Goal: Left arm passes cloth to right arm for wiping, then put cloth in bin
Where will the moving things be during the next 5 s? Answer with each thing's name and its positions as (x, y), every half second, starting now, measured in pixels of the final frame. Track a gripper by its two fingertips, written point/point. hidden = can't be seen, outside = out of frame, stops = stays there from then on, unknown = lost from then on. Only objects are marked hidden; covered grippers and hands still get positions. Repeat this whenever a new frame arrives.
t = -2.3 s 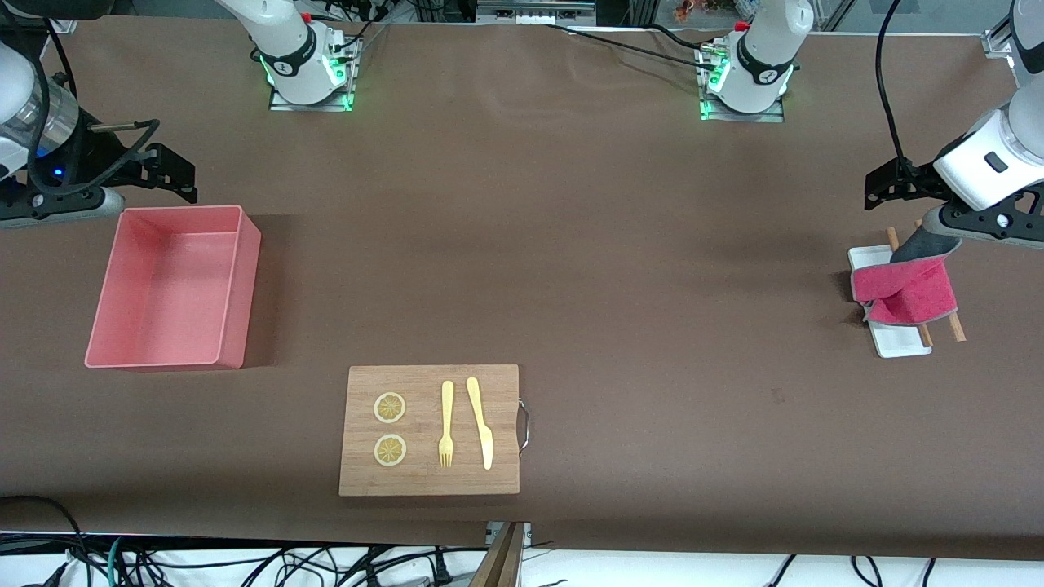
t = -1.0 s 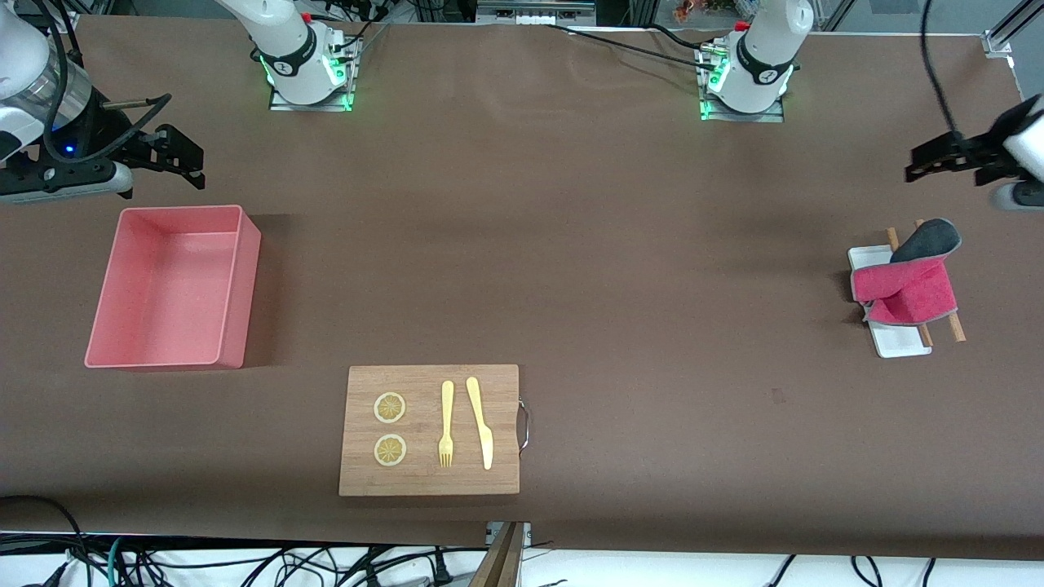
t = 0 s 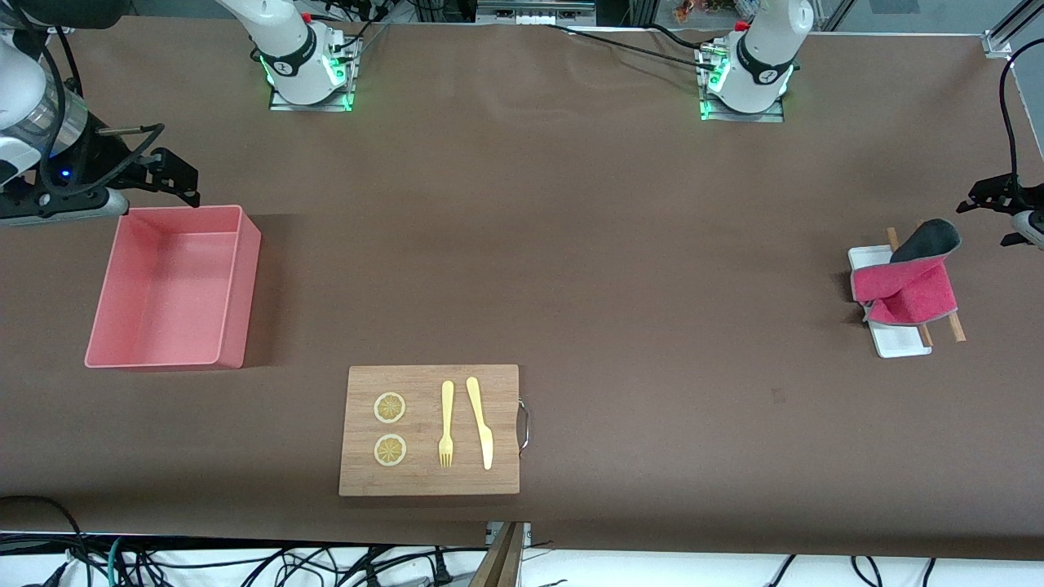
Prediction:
pink and grey cloth: (907, 280) (907, 280) (907, 283) (905, 284) (902, 285) (816, 301) (685, 328) (641, 332) (557, 305) (512, 271) (521, 262)
robot's left gripper: (963, 209)/(1005, 239) (942, 227)/(974, 255) (939, 241)/(949, 251) (947, 237)/(947, 238) (958, 233)/(959, 234) (854, 264)/(855, 265) (695, 294)/(696, 294) (624, 297)/(624, 298) (552, 277)/(553, 277) (494, 221)/(495, 221) (493, 218)/(494, 218)
robot's right gripper: (130, 209)/(195, 203) (119, 212)/(183, 206) (125, 212)/(189, 206) (122, 212)/(187, 205) (110, 211)/(178, 204) (63, 193)/(134, 190) (102, 192)/(162, 156) (251, 229)/(270, 173) (396, 276)/(400, 221) (487, 285)/(490, 232) (492, 288)/(497, 234)

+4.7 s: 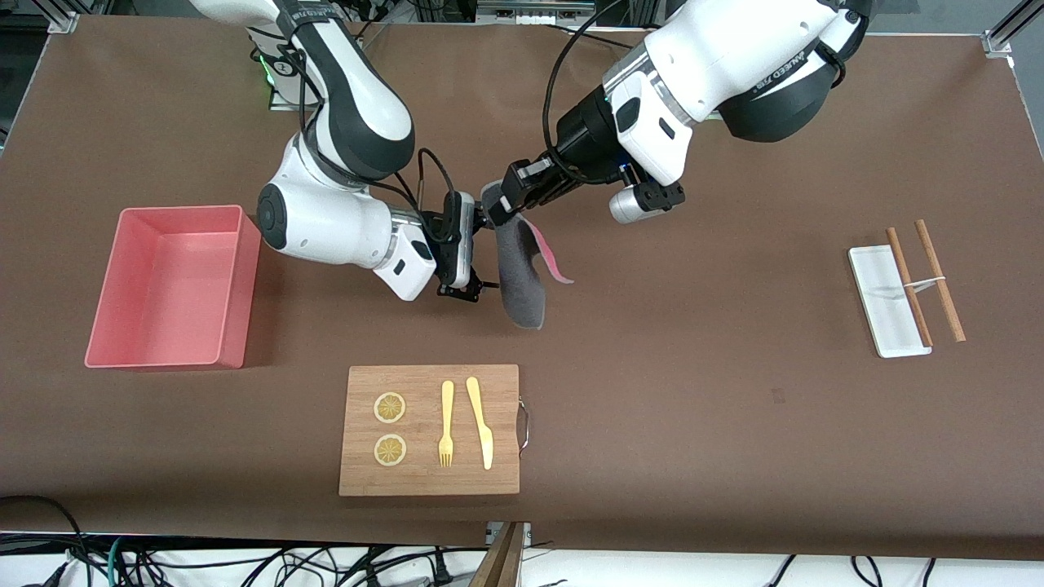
pink and grey cloth: (522, 261) (519, 264) (517, 262) (515, 249) (515, 240) (516, 235) (515, 240) (511, 235) (447, 241) (358, 255) (298, 265)
robot's left gripper: (493, 217)/(494, 217) (495, 218)/(496, 218) (494, 212)/(495, 212) (492, 192)/(493, 192) (485, 175)/(485, 175) (490, 178)/(491, 177) (491, 179)/(492, 179) (493, 182)/(494, 182) (491, 187)/(510, 183) (515, 202)/(563, 190) (627, 227)/(686, 225)
robot's right gripper: (495, 284)/(499, 231) (490, 292)/(495, 237) (485, 290)/(491, 233) (483, 276)/(493, 216) (484, 261)/(495, 199) (496, 249)/(503, 208) (497, 234)/(497, 233) (484, 226)/(484, 225) (437, 220)/(437, 219) (353, 233)/(353, 232) (271, 236)/(271, 236)

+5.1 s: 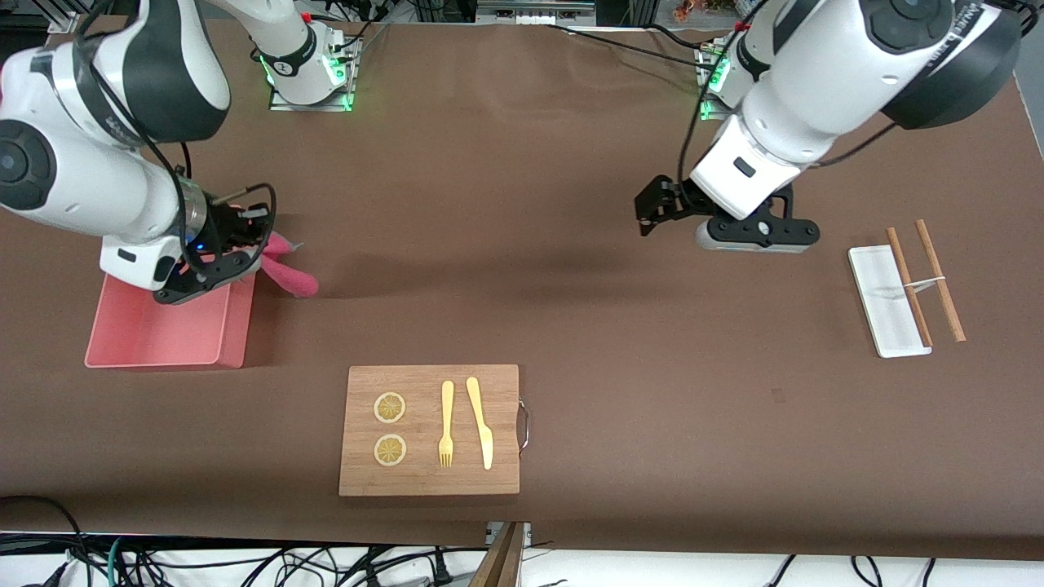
pink and grey cloth: (285, 267) (298, 311) (316, 316) (359, 315) (401, 311) (440, 299) (476, 287) (411, 303) (331, 319) (232, 307) (170, 272)
robot's left gripper: (647, 229)/(707, 233) (781, 197)/(847, 212) (875, 210)/(942, 224) (870, 232)/(937, 246) stops
robot's right gripper: (259, 243)/(259, 243) (249, 257)/(250, 257) (284, 288)/(285, 288) (354, 281)/(355, 281) (445, 261)/(446, 261) (499, 231)/(500, 231) (441, 262)/(442, 263) (341, 295)/(342, 295) (256, 299)/(257, 299) (179, 261)/(180, 261) (97, 207)/(98, 207)

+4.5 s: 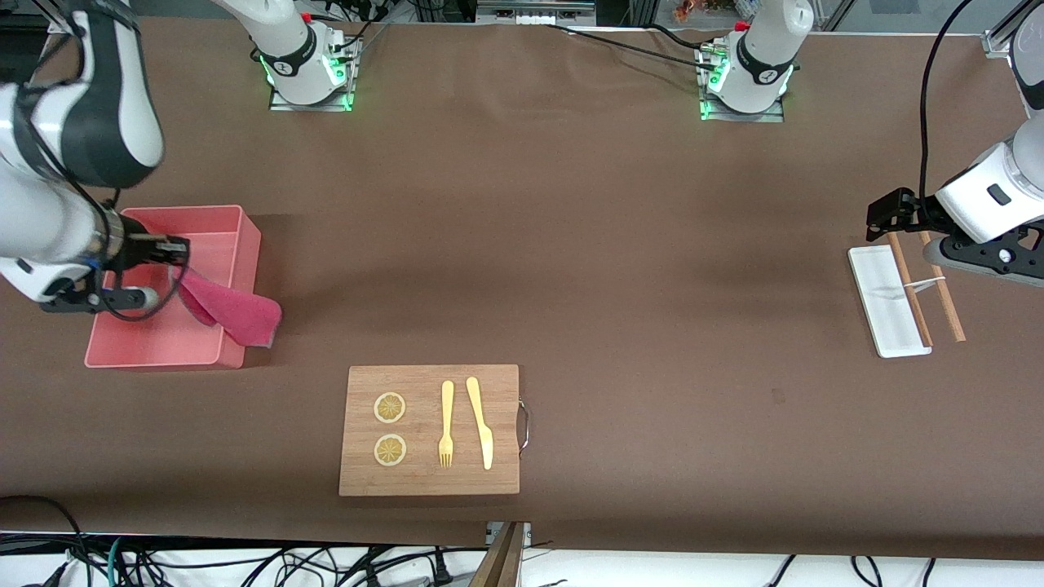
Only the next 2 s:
pink and grey cloth: (228, 307) (168, 270) (137, 252) (194, 286) (197, 289)
robot's right gripper: (176, 259)/(178, 259) (94, 205)/(95, 205) (62, 194)/(64, 193) (50, 211)/(99, 205) (95, 203)/(161, 192)

